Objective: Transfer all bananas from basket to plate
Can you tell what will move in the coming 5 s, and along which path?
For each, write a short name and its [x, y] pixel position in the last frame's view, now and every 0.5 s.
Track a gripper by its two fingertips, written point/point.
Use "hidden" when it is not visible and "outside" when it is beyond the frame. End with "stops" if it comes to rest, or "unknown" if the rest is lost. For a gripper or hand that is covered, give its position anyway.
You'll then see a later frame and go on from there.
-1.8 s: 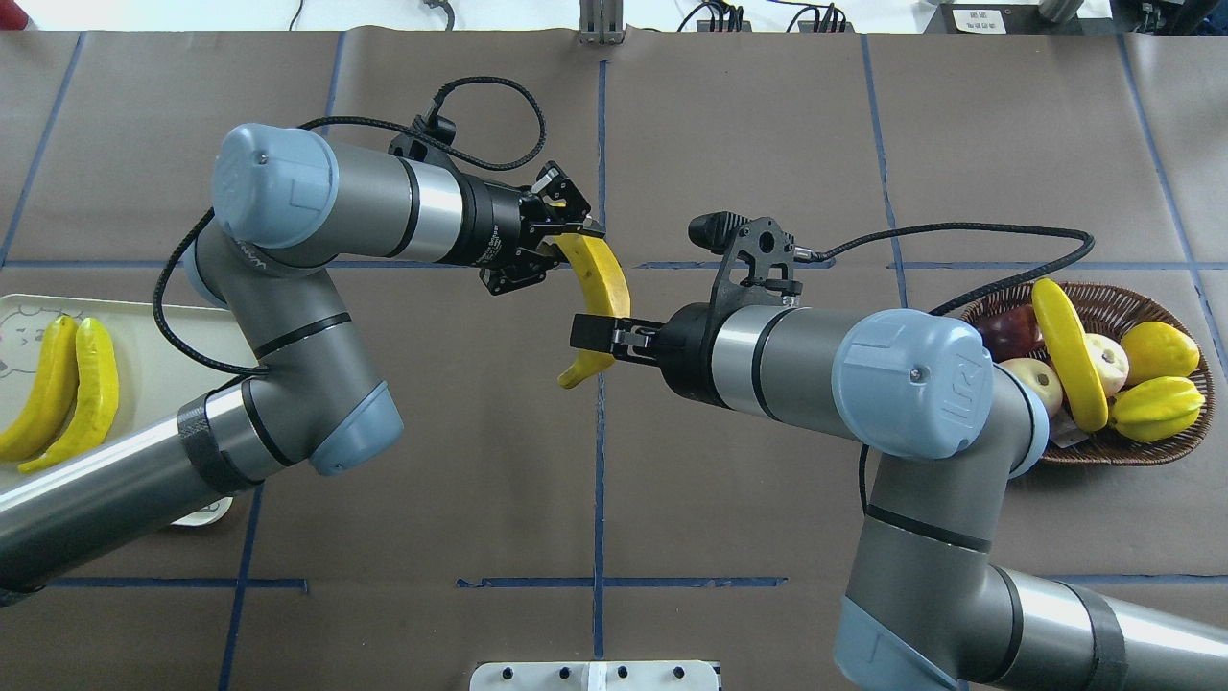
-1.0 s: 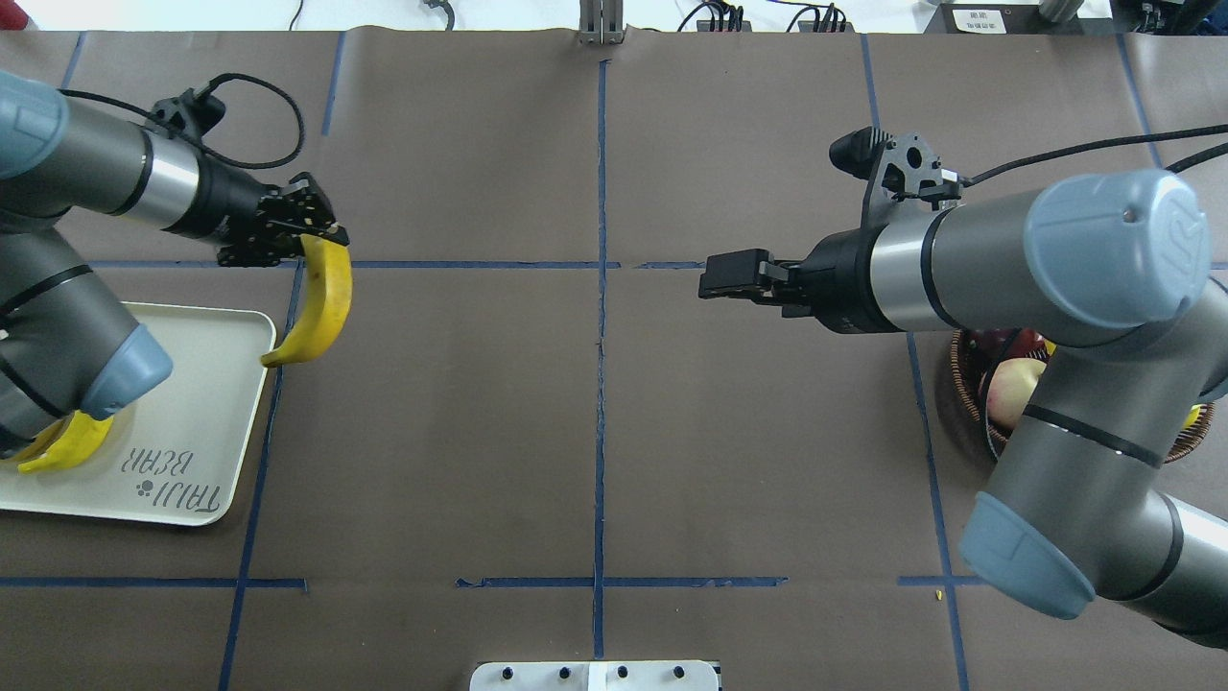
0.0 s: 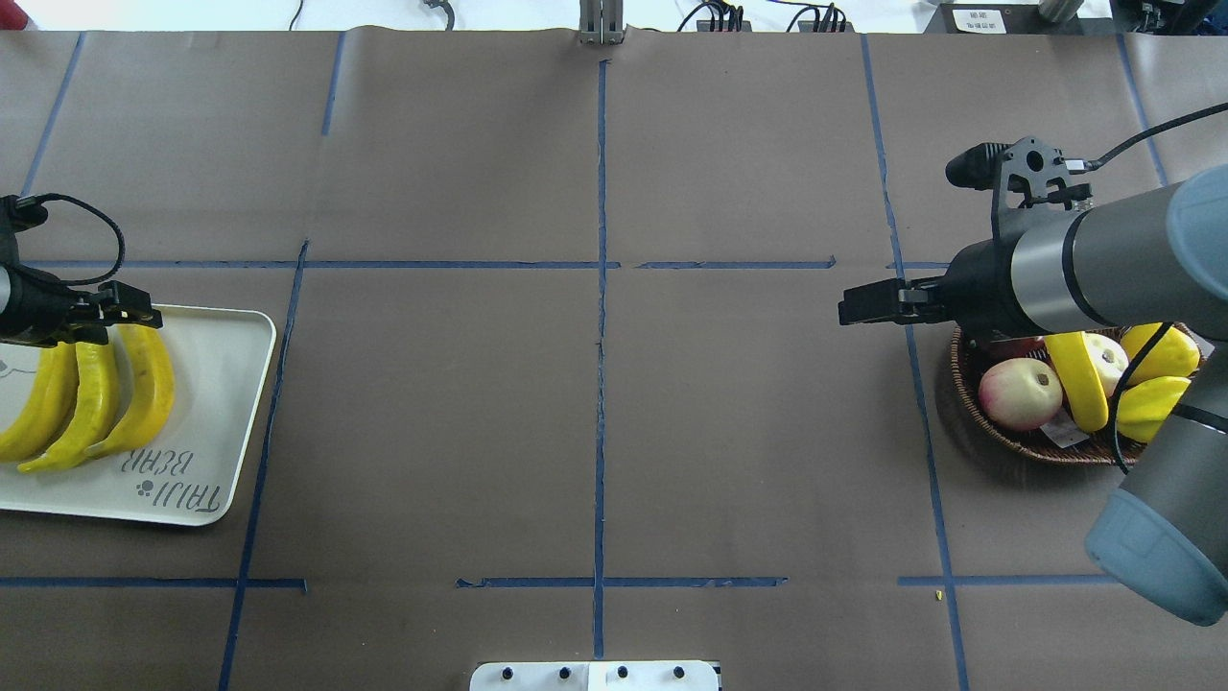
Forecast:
yellow banana: [1069, 353] [1069, 353] [1069, 353] [1069, 353] [1069, 353] [1070, 352] [1081, 345] [1097, 324] [1099, 292] [1004, 233] [840, 194]
robot's left gripper: [110, 335]/[155, 322] [101, 333]/[164, 315] [125, 334]/[186, 316] [132, 331]/[193, 314] [135, 330]/[196, 312] [136, 330]/[196, 312] [139, 328]/[199, 310] [140, 327]/[200, 310] [142, 326]/[202, 309] [191, 297]/[248, 269] [298, 265]/[347, 218]
robot's right gripper: [845, 314]/[922, 312] [948, 320]/[1024, 308] [1049, 366]/[1125, 347] [1073, 382]/[1145, 357] [1060, 394]/[1128, 368] [1062, 397]/[1117, 374] [1076, 393]/[1109, 378] [1090, 372]/[1121, 358] [1095, 345]/[1126, 334] [987, 268]/[1018, 270] [803, 222]/[836, 234]

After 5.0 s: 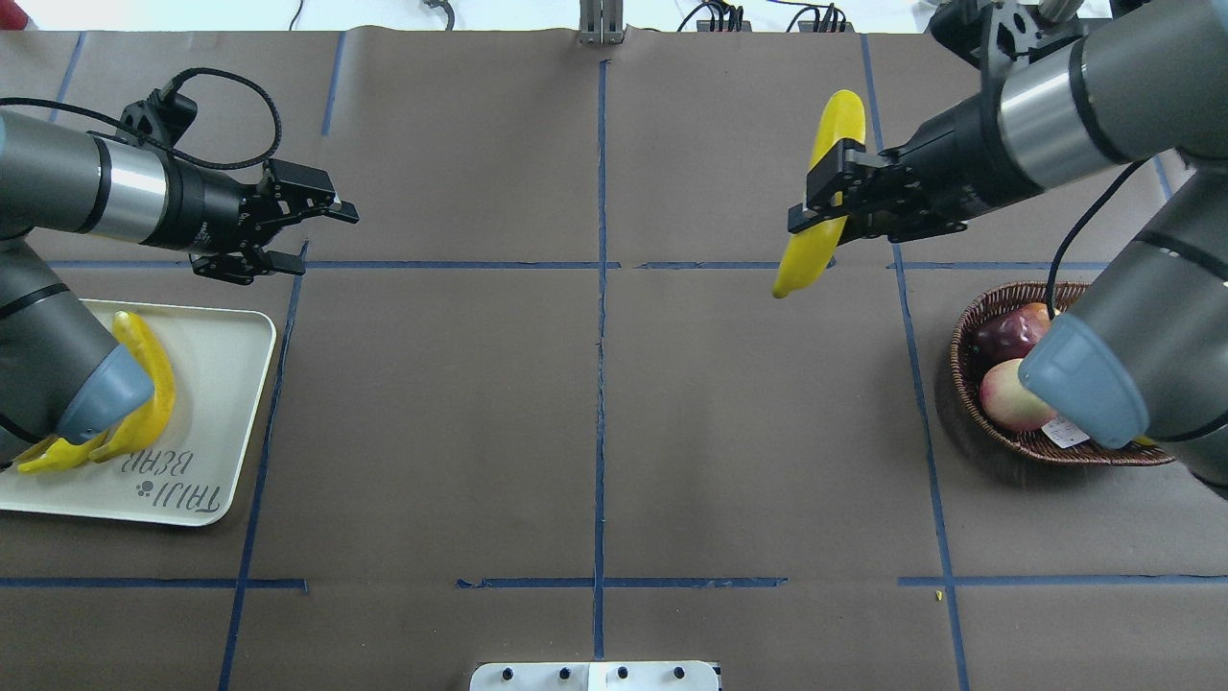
yellow banana: [825, 194] [676, 292] [645, 321] [631, 340] [625, 353] [624, 361] [624, 369] [614, 357] [498, 313] [346, 333] [190, 362]
robot's left gripper: [305, 263]/[354, 216] [392, 257]/[442, 203] [499, 291]/[555, 240] [570, 308]/[628, 259] [603, 323]/[663, 276] [628, 321]/[667, 291] [638, 317]/[663, 297] [626, 304]/[649, 287] [525, 264]/[547, 249] [323, 258]/[347, 249] [203, 318]/[232, 316]
robot's right gripper: [785, 227]/[818, 240] [628, 335]/[661, 342] [597, 379]/[630, 381] [591, 391]/[623, 393] [590, 392]/[623, 394] [587, 391]/[620, 393] [577, 387]/[624, 391] [572, 381]/[645, 387] [629, 349]/[699, 360] [737, 291]/[804, 307] [780, 286]/[852, 294]

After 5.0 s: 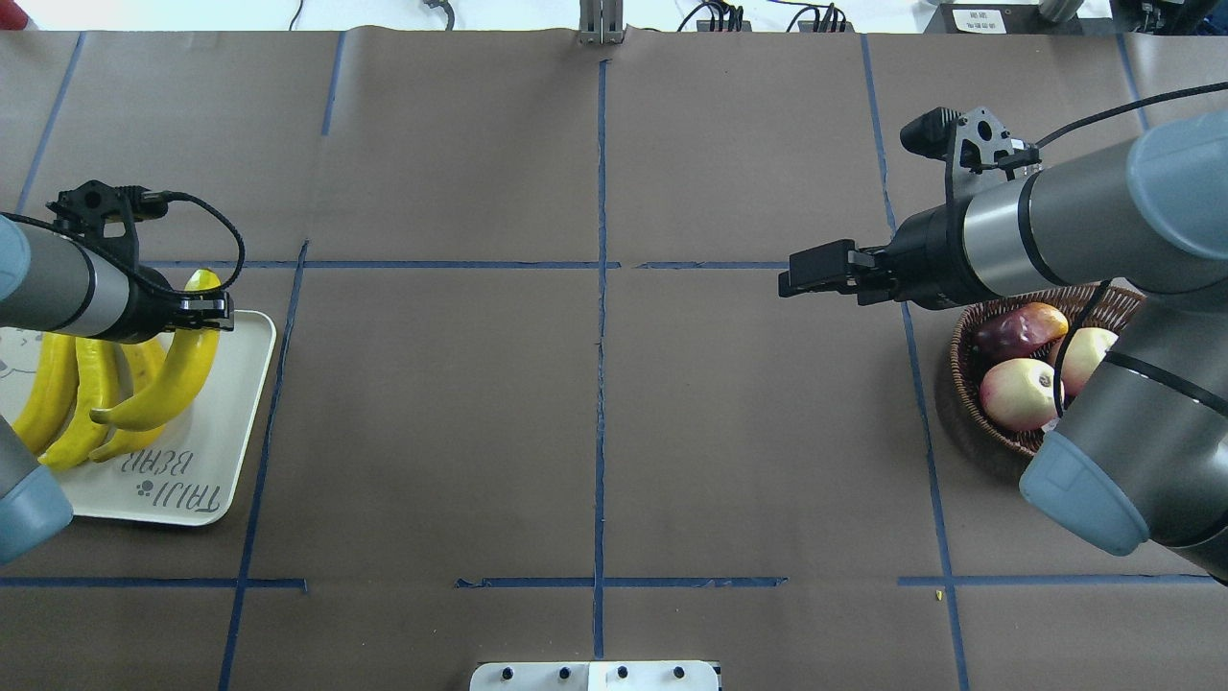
yellow banana: [176, 365] [172, 393] [185, 398] [196, 397] stops
robot's left gripper: [201, 322]/[230, 320] [188, 355]/[217, 355] [177, 355]/[236, 354] [176, 350]/[252, 349] [120, 299]/[201, 306] outside outside outside outside stops
robot's right gripper: [781, 286]/[853, 294] [784, 288]/[856, 295] [783, 290]/[855, 297] [826, 270]/[901, 271] [967, 249]/[1044, 229] [1177, 235]/outside outside outside outside outside outside

